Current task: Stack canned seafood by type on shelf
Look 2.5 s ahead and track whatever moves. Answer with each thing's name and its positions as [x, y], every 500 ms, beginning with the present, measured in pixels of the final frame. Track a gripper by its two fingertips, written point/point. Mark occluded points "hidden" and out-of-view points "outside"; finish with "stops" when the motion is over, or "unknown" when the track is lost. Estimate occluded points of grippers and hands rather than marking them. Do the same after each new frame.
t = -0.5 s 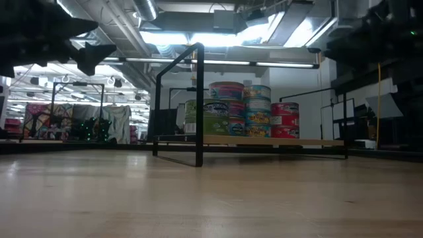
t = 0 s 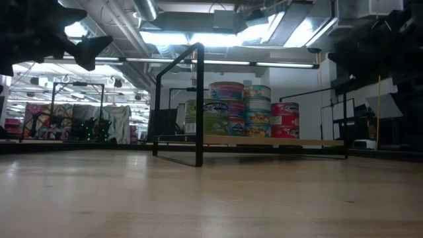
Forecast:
robot's left gripper: [111, 38]/[86, 14] [112, 40]/[89, 19] [116, 62]/[102, 49] stops
robot's right gripper: [334, 48]/[328, 57] [339, 54]/[331, 63] [341, 54]/[332, 62] [338, 58]/[330, 65] stops

